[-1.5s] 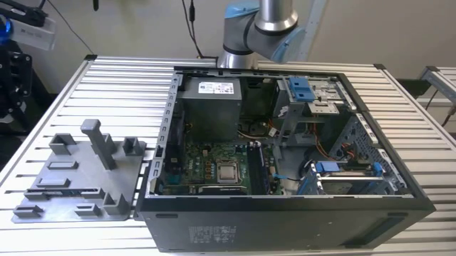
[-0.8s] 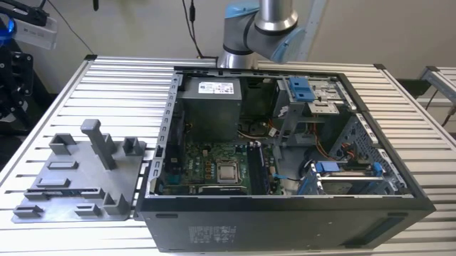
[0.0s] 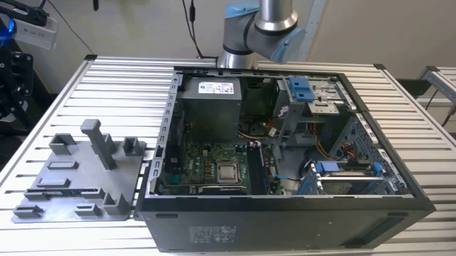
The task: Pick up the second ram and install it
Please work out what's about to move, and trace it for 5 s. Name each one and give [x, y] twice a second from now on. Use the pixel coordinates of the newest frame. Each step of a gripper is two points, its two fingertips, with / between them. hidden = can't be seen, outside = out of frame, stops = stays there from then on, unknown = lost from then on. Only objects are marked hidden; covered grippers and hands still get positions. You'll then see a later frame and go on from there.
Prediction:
gripper: [17, 135]/[17, 135] [20, 131]/[15, 139] [22, 128]/[12, 143] [23, 128]/[12, 143] [26, 131]/[16, 145] [28, 132]/[18, 147] [30, 132]/[19, 147] [32, 129]/[22, 144] [34, 126]/[24, 140] stops

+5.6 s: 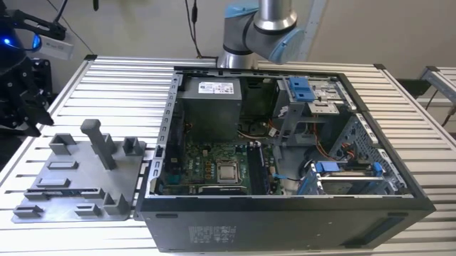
gripper: [39, 127]/[29, 141] [41, 130]/[32, 144] [42, 132]/[33, 146] [43, 132]/[35, 145] [43, 132]/[35, 146] [43, 132]/[35, 146] [44, 133]/[36, 146] [45, 134]/[37, 147] [47, 136]/[39, 149] [48, 137]/[41, 150] [49, 138]/[42, 152]

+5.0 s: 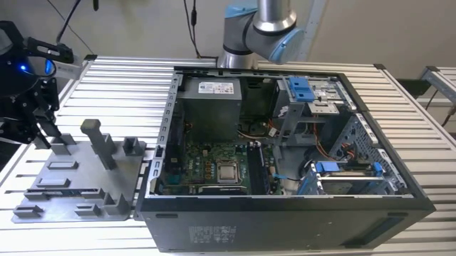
gripper: [49, 138]/[42, 152] [49, 139]/[42, 152] [50, 139]/[43, 152] [51, 140]/[44, 153] [52, 141]/[45, 154] [53, 143]/[46, 156] [55, 144]/[48, 157] [55, 146]/[49, 159] [55, 148]/[49, 161] stops

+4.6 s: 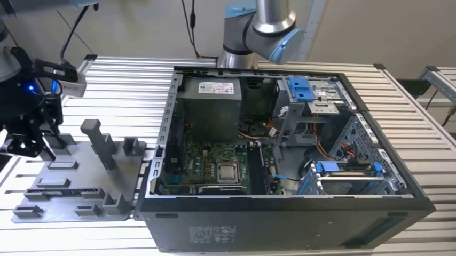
gripper: [55, 150]/[49, 162] [55, 151]/[49, 164] [56, 151]/[49, 164] [55, 153]/[49, 166] [55, 158]/[49, 171] [55, 158]/[49, 171] [57, 159]/[50, 172] [59, 160]/[52, 173] [60, 162]/[54, 175] stops

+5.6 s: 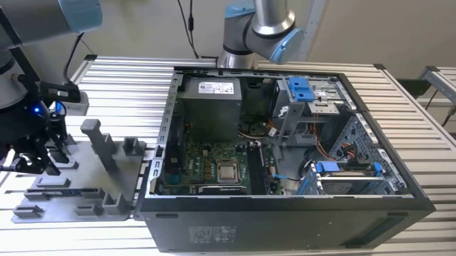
gripper: [62, 163]/[56, 176] [62, 163]/[56, 176] [63, 164]/[57, 177] [63, 168]/[57, 180] [63, 172]/[57, 185] [62, 178]/[57, 192] [64, 180]/[59, 193] [66, 181]/[61, 194] [66, 183]/[62, 196] stops

